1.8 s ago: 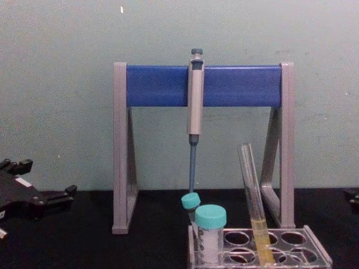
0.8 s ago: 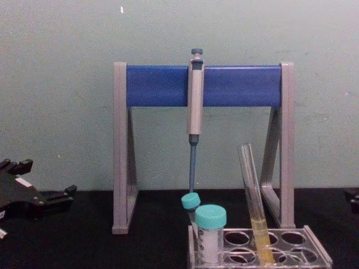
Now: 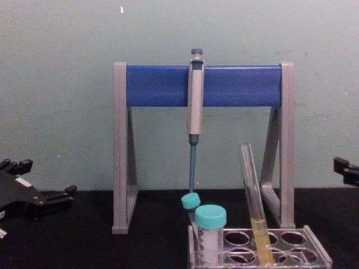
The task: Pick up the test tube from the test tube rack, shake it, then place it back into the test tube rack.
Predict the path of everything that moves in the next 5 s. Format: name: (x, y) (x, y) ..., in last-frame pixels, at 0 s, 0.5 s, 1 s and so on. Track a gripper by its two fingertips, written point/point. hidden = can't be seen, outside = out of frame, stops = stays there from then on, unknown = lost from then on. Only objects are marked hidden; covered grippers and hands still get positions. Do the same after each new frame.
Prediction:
glass test tube with yellow liquid: (256, 211) (256, 211) (256, 211) (256, 211) (256, 211) (256, 211) (256, 211) (257, 210) (258, 210) (270, 158) (283, 108)
robot's right gripper: (339, 165)/outside (296, 169)/(329, 141) (252, 180)/(283, 155) (235, 180)/(265, 159) (232, 185)/(263, 165) (233, 185)/(263, 165) (236, 182)/(259, 167) (244, 177)/(253, 171) (246, 176)/(253, 172) (255, 142)/(262, 139) (283, 66)/(291, 64)

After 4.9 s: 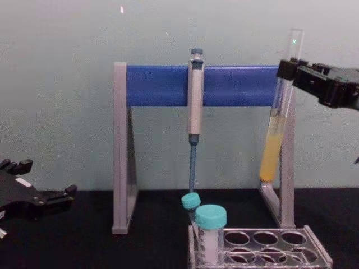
glass test tube with yellow liquid: (281, 106) (293, 117) (304, 128) (316, 139) (297, 129) (278, 119) (297, 127) (305, 124) (283, 111) (305, 132) (303, 122)
robot's right gripper: (282, 68)/(289, 66) (281, 66)/(289, 64) (277, 77)/(282, 74) (311, 103)/(317, 98) (296, 79)/(304, 74) (281, 78)/(287, 77) (317, 101)/(321, 99) (300, 91)/(306, 86) (279, 67)/(284, 65) (308, 93)/(311, 90) (299, 88)/(306, 83)

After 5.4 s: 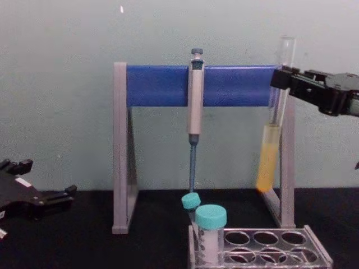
glass test tube with yellow liquid: (275, 114) (306, 141) (320, 123) (304, 126) (288, 129) (280, 138) (278, 149) (273, 168) (268, 187) (266, 201) (266, 207)
robot's right gripper: (276, 76)/(282, 73) (306, 96)/(309, 94) (318, 86)/(324, 83) (284, 81)/(290, 78) (282, 91)/(287, 88) (281, 95)/(285, 92) (278, 109)/(283, 105) (270, 131)/(275, 127) (261, 152)/(266, 147) (259, 166)/(264, 161) (259, 175)/(264, 170)

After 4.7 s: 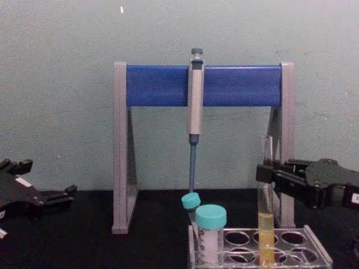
glass test tube with yellow liquid: (265, 205) (266, 208) (266, 210) (262, 210) (256, 211) stops
robot's right gripper: (259, 170)/(264, 165) (259, 176)/(264, 171) (259, 177)/(265, 172) (258, 178)/(265, 172) (251, 183)/(268, 166) (250, 186)/(272, 164) (260, 158)/(283, 139) (301, 142)/(339, 130) (310, 201)/(349, 189) stops

